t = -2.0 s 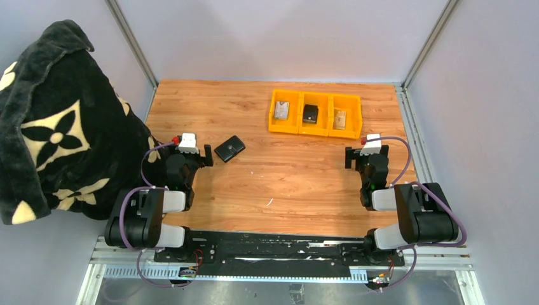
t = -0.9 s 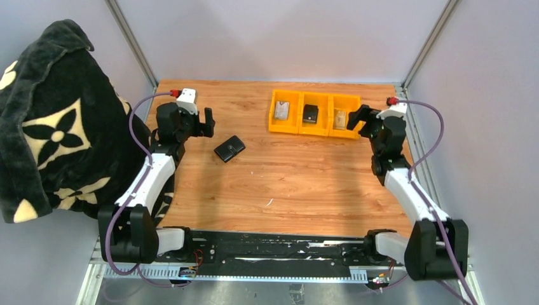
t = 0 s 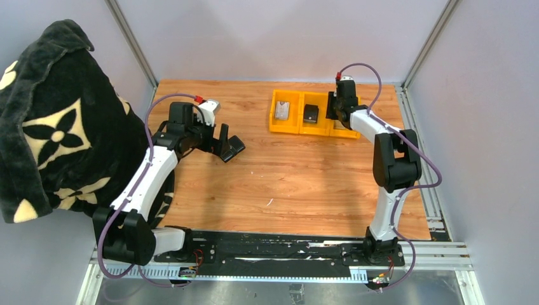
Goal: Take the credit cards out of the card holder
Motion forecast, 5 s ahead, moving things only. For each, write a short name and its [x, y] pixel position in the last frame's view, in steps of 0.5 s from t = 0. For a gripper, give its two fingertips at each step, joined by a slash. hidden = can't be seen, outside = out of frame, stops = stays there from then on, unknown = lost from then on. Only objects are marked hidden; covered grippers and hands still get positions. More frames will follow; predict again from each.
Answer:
black card holder: [230, 148] [230, 148] [230, 148] [230, 148] [230, 148] [230, 148] [229, 161] [232, 152] [234, 154] [236, 159] [241, 156]
yellow three-compartment bin: [316, 114] [311, 124] [303, 149] stops
silver cards: [282, 110] [278, 121] [267, 144] stops
black cards: [311, 114] [307, 123] [298, 146] stops
gold cards: [340, 120] [338, 130] [330, 152] hidden [329, 155] stops
robot's left gripper: [209, 139]/[230, 147] [207, 138]/[228, 148] [206, 142]/[225, 155] [213, 141]/[229, 155] [216, 144]/[229, 158] [221, 148]/[229, 157] [219, 160]/[226, 170] [222, 151]/[229, 160] [218, 153]/[225, 162] [219, 155]/[226, 166] [228, 155]/[234, 167]
robot's right gripper: [329, 113]/[335, 113] [325, 122]/[329, 123] [318, 148]/[322, 148] [309, 149]/[323, 150] [299, 116]/[319, 121] [314, 87]/[323, 99] [313, 82]/[320, 95] [325, 73]/[330, 84] [325, 71]/[326, 80] [323, 72]/[321, 79] [286, 128]/[296, 136]

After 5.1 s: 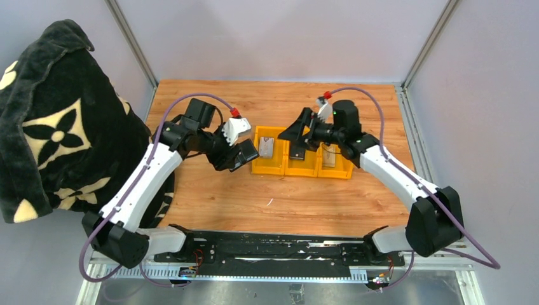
black card holder: [242, 155] [248, 153] [245, 149] [251, 164] [256, 174] [258, 174] [254, 174] [253, 173] [249, 163] [241, 139] [243, 140]
robot's left gripper: [228, 153]/[235, 165] [234, 148]/[239, 163] [230, 144]/[236, 160] [238, 158]/[243, 178] [247, 172]/[249, 186] [247, 172]/[250, 190] [236, 155]/[241, 179] [245, 173]/[247, 191] [245, 178]/[246, 183] [240, 156]/[243, 158] [245, 158]/[248, 159]
robot's right gripper: [279, 136]/[290, 143] [255, 146]/[264, 148] [248, 147]/[249, 148] [260, 162]/[261, 159] [262, 174]/[263, 170] [262, 176]/[263, 172] [262, 175]/[262, 169] [258, 174]/[257, 168] [256, 170]/[256, 157] [255, 148]/[267, 129] [245, 149]/[253, 136]

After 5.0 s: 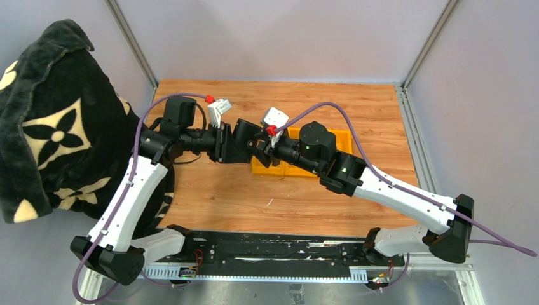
black card holder: [243, 140] [243, 137] [244, 132] [242, 132] [240, 137] [237, 141] [234, 145] [233, 146] [233, 147] [236, 162] [236, 162]
robot's left gripper: [245, 158]/[248, 159] [247, 154]/[250, 155] [248, 149]/[250, 150] [244, 149]/[246, 150] [242, 156]/[244, 158] [239, 159]/[240, 162] [237, 160]/[238, 165] [237, 162]/[238, 167] [237, 163]/[238, 167] [229, 150]/[237, 166] [226, 154]/[231, 163]
robot's right gripper: [246, 148]/[253, 136] [248, 138]/[253, 133] [254, 130]/[256, 129] [271, 125]/[293, 115] [266, 133]/[275, 121] [257, 145]/[261, 140] [259, 147]/[262, 143] [249, 146]/[251, 139] [247, 148]/[247, 148] [247, 150]/[247, 150] [241, 150]/[241, 150]

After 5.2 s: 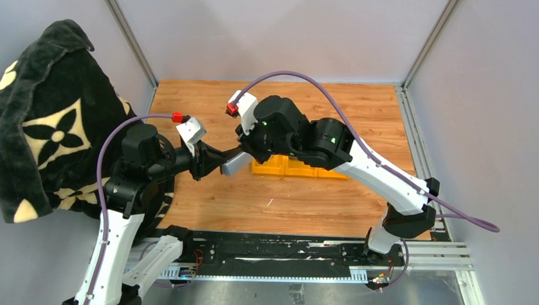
black card holder: [236, 161] [236, 166] [236, 170] [237, 161] [241, 153] [246, 146] [245, 145] stops
robot's left gripper: [224, 154]/[227, 158] [224, 149]/[230, 159] [233, 160]/[233, 161] [233, 156]/[233, 156] [236, 143]/[236, 143] [239, 137]/[239, 137] stops
robot's right gripper: [242, 147]/[242, 147] [239, 150]/[239, 150] [233, 158]/[233, 158] [242, 165]/[253, 145] [260, 169]/[269, 148] [255, 174]/[261, 153] [256, 165]/[261, 145] [254, 163]/[259, 142] [252, 164]/[254, 143] [252, 166]/[254, 145] [253, 159]/[253, 141]

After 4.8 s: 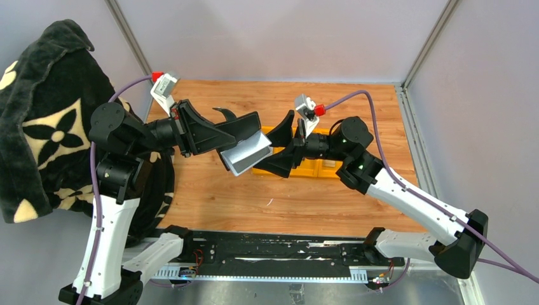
black card holder: [243, 143] [242, 141] [242, 144] [241, 144] [243, 153] [248, 158] [242, 152] [244, 149] stops
robot's left gripper: [235, 137]/[235, 137] [234, 137]/[234, 137] [235, 139]/[235, 139] [235, 139]/[235, 139] [234, 133]/[236, 140] [237, 144]/[237, 147] [231, 136]/[231, 137] [231, 129]/[231, 130] stops
robot's right gripper: [253, 162]/[254, 142] [250, 155]/[252, 136] [251, 140]/[254, 125] [249, 149]/[247, 133] [251, 148]/[251, 147] [254, 151]/[254, 150] [253, 160]/[252, 150] [264, 177]/[261, 163] [261, 164]/[261, 159] [265, 171]/[264, 160] [266, 169]/[265, 162]

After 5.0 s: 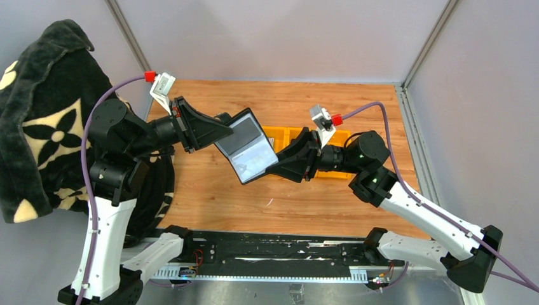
black card holder: [247, 146] [245, 143] [245, 143] [246, 147] [236, 151] [220, 153] [217, 151] [228, 157] [229, 162] [234, 167] [238, 168]
robot's left gripper: [232, 127]/[232, 127] [232, 126]/[232, 126] [232, 127]/[232, 127] [227, 127]/[233, 140] [222, 138]/[234, 167] [211, 151]/[227, 180] [205, 135]/[225, 159] [209, 140]/[216, 149] [221, 153]/[225, 162] [228, 163]/[229, 168] [234, 167]/[235, 170]
robot's right gripper: [266, 169]/[265, 162] [264, 165]/[264, 161] [254, 154]/[257, 143] [247, 150]/[247, 148] [236, 143]/[239, 141] [226, 144]/[229, 142] [226, 145]/[229, 143] [233, 154]/[236, 152] [235, 162]/[236, 160] [239, 171]/[239, 168] [244, 176]/[244, 173]

